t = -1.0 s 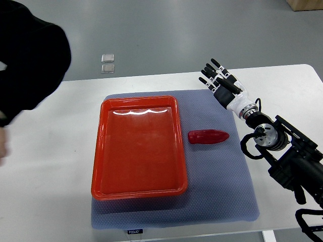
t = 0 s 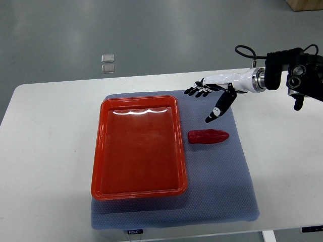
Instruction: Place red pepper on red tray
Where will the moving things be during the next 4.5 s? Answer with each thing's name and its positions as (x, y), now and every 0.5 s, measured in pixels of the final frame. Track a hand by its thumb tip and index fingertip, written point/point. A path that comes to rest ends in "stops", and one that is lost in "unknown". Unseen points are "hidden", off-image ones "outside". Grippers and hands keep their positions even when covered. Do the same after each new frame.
red pepper: (207, 137) (207, 137) (207, 137) (208, 136) (204, 120) (173, 105) (139, 123) (143, 133) (144, 136) (144, 136)
white and black robot hand: (207, 121)/(185, 93) (206, 136)/(187, 107) (205, 147)/(189, 120) (208, 145)/(194, 126) (206, 126)/(194, 113) (177, 111)/(164, 98) (143, 129)/(130, 117) (145, 140)/(131, 123) (144, 118)/(134, 91) (141, 65)/(147, 36)

